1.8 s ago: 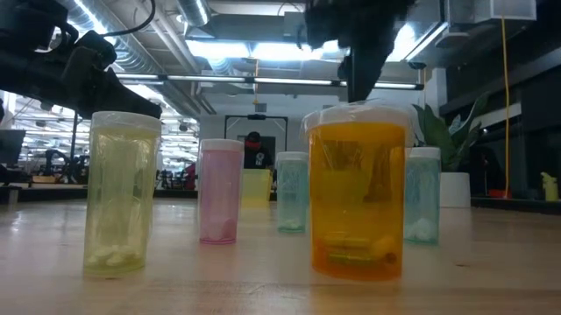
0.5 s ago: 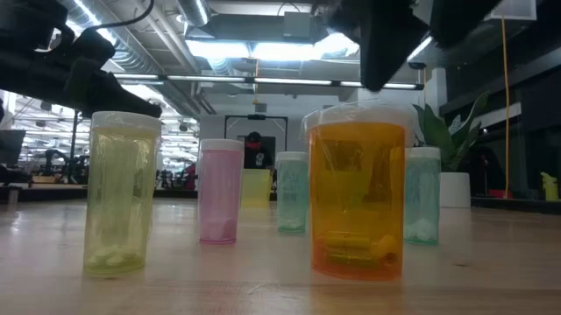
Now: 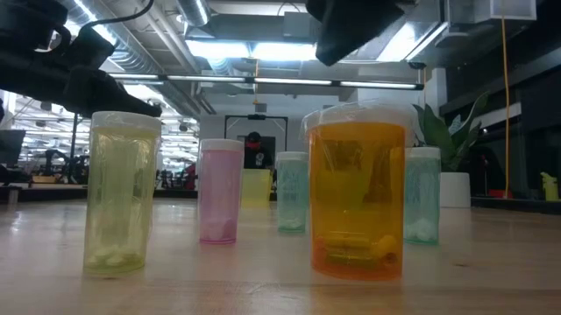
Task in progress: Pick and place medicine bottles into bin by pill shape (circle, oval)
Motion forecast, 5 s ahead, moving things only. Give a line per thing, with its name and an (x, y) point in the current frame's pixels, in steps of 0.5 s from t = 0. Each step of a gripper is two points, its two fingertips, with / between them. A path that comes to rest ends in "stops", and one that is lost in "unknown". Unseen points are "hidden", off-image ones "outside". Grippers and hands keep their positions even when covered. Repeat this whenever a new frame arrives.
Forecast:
orange medicine bottle: (359, 192) (359, 192) (359, 192) (359, 192) (359, 192) (359, 192) (354, 169) (330, 55) (321, 30) (333, 100) (360, 120)
robot's right gripper: outside/(317, 54) outside/(311, 73) (368, 51)/(319, 98) (422, 100)/(358, 124) (392, 149)/(327, 157) (364, 137)/(307, 150) (353, 136)/(310, 150) (307, 4)/(294, 43) outside (329, 100)/(341, 95) (347, 120)/(358, 115)

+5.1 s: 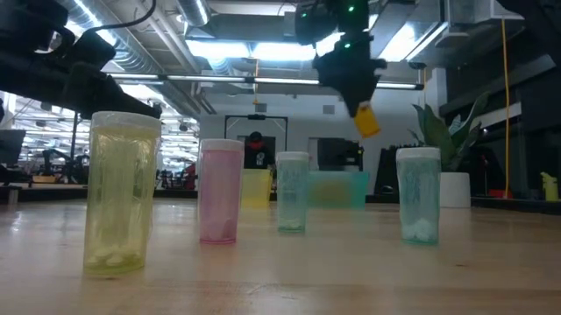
orange medicine bottle: (366, 120) (380, 123) (333, 140) (333, 168) (342, 183) (340, 186) stops
robot's right gripper: (358, 114)/(368, 109) (368, 113)/(380, 114) (325, 129)/(338, 133) (324, 160)/(338, 162) (335, 177)/(349, 177) (334, 178)/(350, 177) (330, 168)/(347, 167) (351, 130)/(366, 132) (431, 108)/(431, 108) (526, 89)/(486, 112) (472, 194)/(446, 195)

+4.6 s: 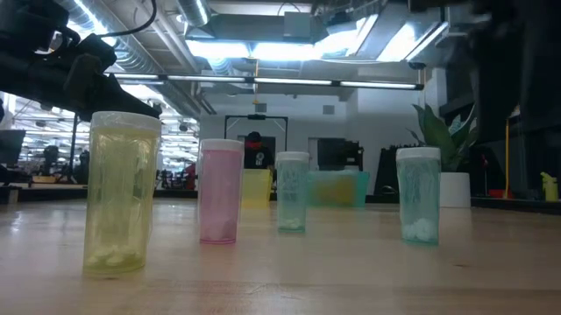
teal medicine bottle: (419, 196) (419, 196) (419, 196) (368, 143) (316, 89) (265, 36) (247, 96) (251, 150) (255, 171) (257, 179) (256, 180)
robot's right gripper: (531, 123)/(488, 140) (460, 193)/(436, 194) (425, 171)/(399, 175) (422, 171)/(399, 175) (380, 145)/(372, 149) (260, 20)/(265, 26) (239, 80)/(244, 85) (250, 139)/(255, 142) (256, 165)/(261, 167) stops

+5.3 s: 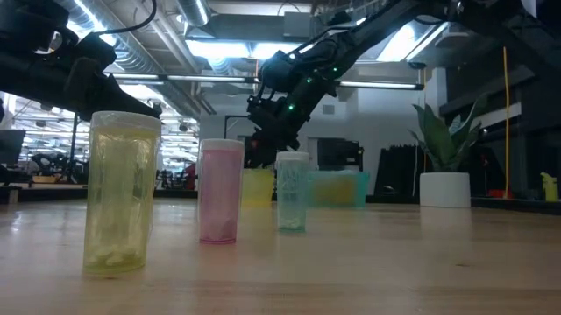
robot's left gripper: (158, 121)/(158, 117) (158, 121)/(158, 117) (158, 121)/(158, 117) (158, 121)/(158, 117) (158, 121)/(158, 117) (158, 121)/(158, 117) (158, 121)/(158, 117) (158, 121)/(158, 117) (175, 112)/(176, 105) (190, 152)/(193, 147) (226, 178)/(232, 175)
robot's right gripper: (250, 165)/(256, 167) (250, 165)/(256, 166) (254, 168)/(259, 168) (258, 170)/(262, 169) (256, 169)/(261, 169) (255, 169)/(260, 169) (252, 165)/(259, 166) (281, 127)/(290, 133) (341, 83)/(341, 90) (420, 66)/(420, 72) (473, 90)/(472, 98)

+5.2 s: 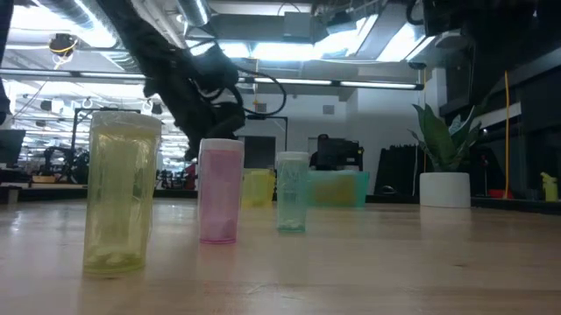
teal medicine bottle: (292, 192) (292, 192) (292, 192) (292, 192) (292, 192) (292, 192) (292, 192) (292, 192) (292, 192) (289, 192) (273, 190)
robot's left gripper: (235, 185)/(241, 183) (239, 185)/(246, 184) (242, 183)/(249, 182) (249, 174)/(255, 171) (244, 109)/(246, 100) (129, 142)/(118, 132) (42, 123)/(15, 104) (11, 89)/outside (24, 76)/outside (35, 75)/outside (34, 75)/outside
robot's right gripper: (480, 96)/(478, 104) (480, 92)/(477, 100) (487, 87)/(483, 96) (500, 82)/(493, 92) (457, 130)/(445, 134) (442, 129)/(426, 137) (429, 88)/(413, 110) (373, 139)/(355, 163) (271, 163)/(275, 174) (268, 198)/(274, 201) (260, 206)/(268, 205)

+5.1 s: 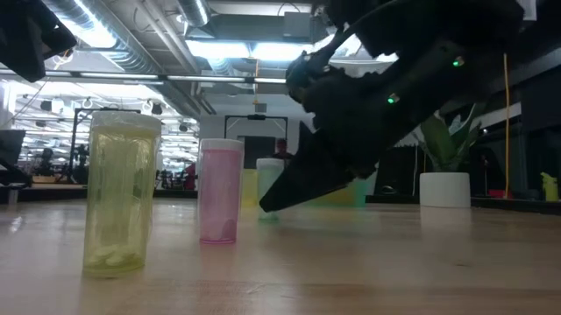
teal medicine bottle: (269, 189) (257, 190) (252, 189) (254, 188) (260, 188) stops
robot's left gripper: (34, 75)/outside (45, 75)/(9, 50) (46, 75)/(10, 50) (46, 74)/(10, 49) (47, 74)/(11, 49) (49, 74)/(14, 50) (59, 73)/(28, 50) (65, 71)/(35, 49) stops
robot's right gripper: (258, 205)/(267, 205) (251, 198)/(262, 199) (246, 187)/(257, 189) (250, 187)/(262, 189) (258, 187)/(269, 188) (276, 173)/(286, 179) (316, 153)/(312, 166) (254, 171)/(258, 175) (238, 209)/(245, 206) (216, 196)/(225, 196) (203, 182)/(215, 185)

